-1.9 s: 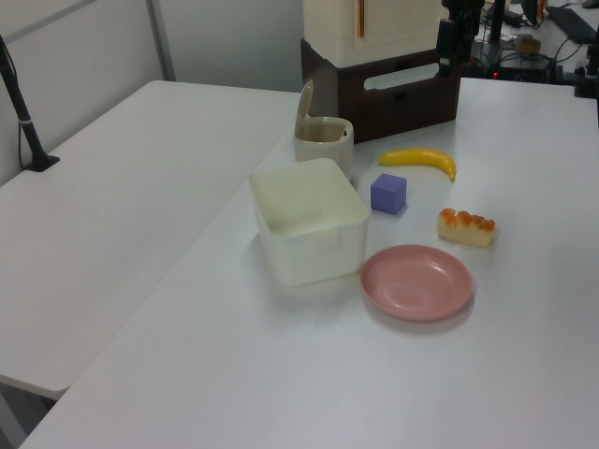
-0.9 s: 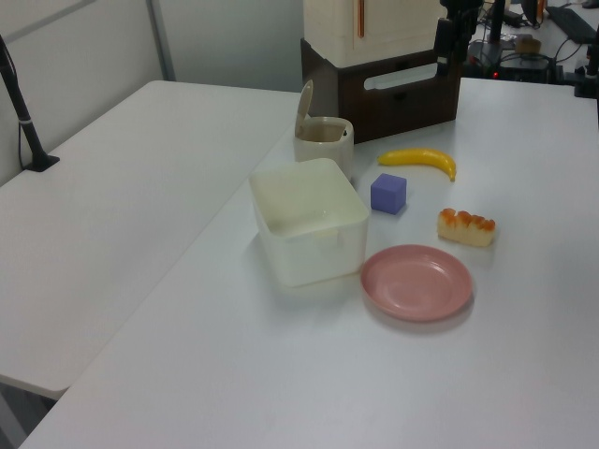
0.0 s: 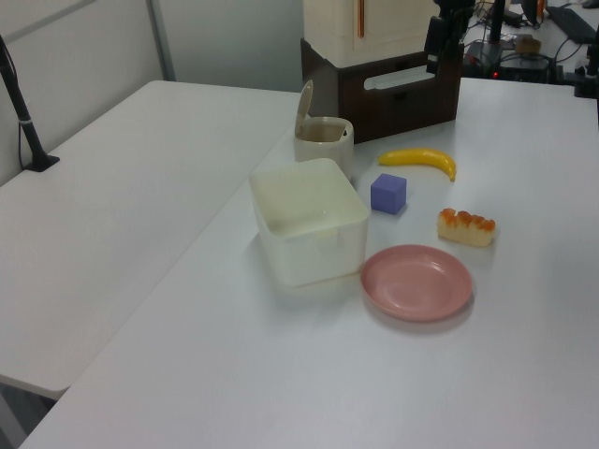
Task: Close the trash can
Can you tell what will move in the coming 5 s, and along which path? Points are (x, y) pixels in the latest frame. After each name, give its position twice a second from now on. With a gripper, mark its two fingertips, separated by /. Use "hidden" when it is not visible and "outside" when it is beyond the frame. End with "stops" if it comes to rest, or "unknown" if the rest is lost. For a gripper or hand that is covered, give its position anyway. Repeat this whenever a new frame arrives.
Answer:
cream trash can lid: (304, 107) (304, 107) (304, 107) (304, 107) (304, 107) (304, 107) (304, 107) (304, 107) (304, 107) (309, 109) (316, 117)
gripper: (449, 60)/(432, 73) (442, 60)/(425, 74) (438, 65)/(422, 78) (405, 73)/(399, 76) (359, 52)/(359, 52) (333, 51)/(333, 51) (302, 64)/(302, 64) (297, 73)/(296, 73) (299, 77)/(299, 77) (310, 89)/(310, 90) (327, 102)/(327, 102)

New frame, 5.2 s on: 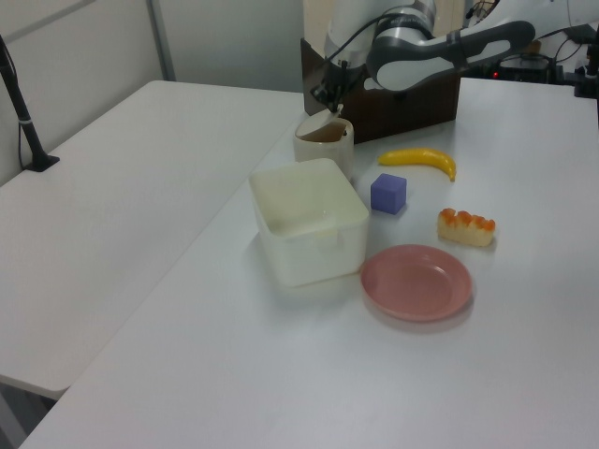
gripper: (332, 110)/(331, 110) (339, 123)/(338, 124) (341, 127)/(341, 127) (343, 129)/(343, 129) (341, 123)/(341, 123) (340, 88)/(339, 88) (370, 61)/(369, 61) (405, 59)/(391, 67) (430, 51)/(410, 65) (452, 61)/(433, 76) (454, 62)/(436, 77)

